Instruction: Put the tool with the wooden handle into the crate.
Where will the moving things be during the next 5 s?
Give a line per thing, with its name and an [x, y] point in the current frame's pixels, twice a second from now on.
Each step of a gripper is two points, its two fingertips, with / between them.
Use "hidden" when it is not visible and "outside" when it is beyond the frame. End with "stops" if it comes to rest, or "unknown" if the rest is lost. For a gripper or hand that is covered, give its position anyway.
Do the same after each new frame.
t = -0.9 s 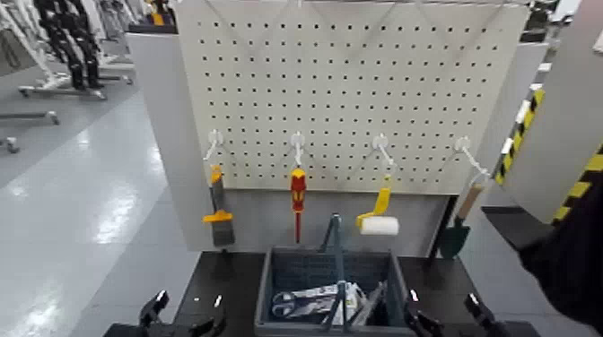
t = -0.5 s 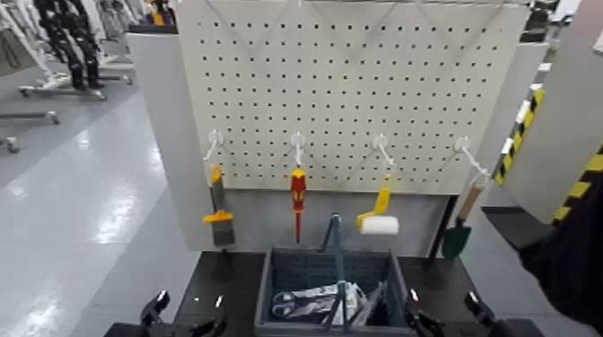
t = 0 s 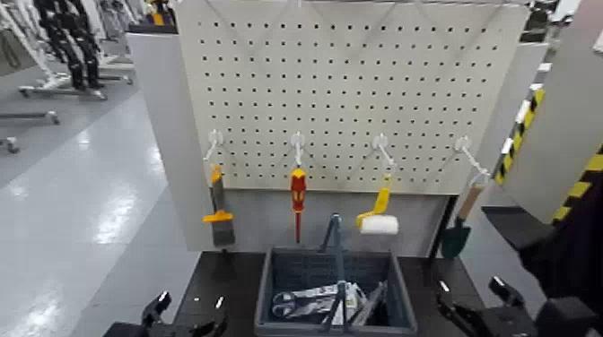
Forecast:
robot's left gripper: [169, 298]/[223, 304] [170, 298]/[223, 304] [171, 297]/[225, 304] [173, 297]/[227, 303] [177, 295]/[230, 302] stops
robot's right gripper: [439, 291]/[492, 284] [464, 277]/[512, 266] [467, 258]/[511, 244] [469, 239]/[508, 223] [461, 224]/[495, 206] [447, 214]/[474, 198] [443, 204]/[453, 198] [450, 201]/[452, 200] [456, 199]/[457, 198] [458, 198]/[460, 197] [442, 197]/[443, 196]

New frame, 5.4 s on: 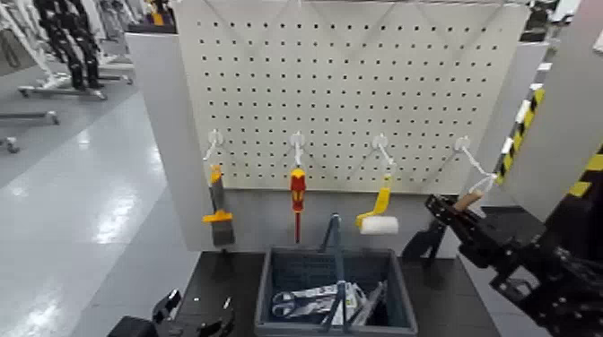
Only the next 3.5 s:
green trowel with wooden handle: [436, 229] [409, 241] [376, 256] [336, 287] stops
robot's right gripper: [430, 202]/[432, 201] [404, 214]/[406, 213] [371, 229]/[372, 228] [359, 236]/[373, 230] [366, 239]/[391, 229] [380, 240]/[418, 230] [398, 259]/[447, 251] [408, 283]/[463, 280]

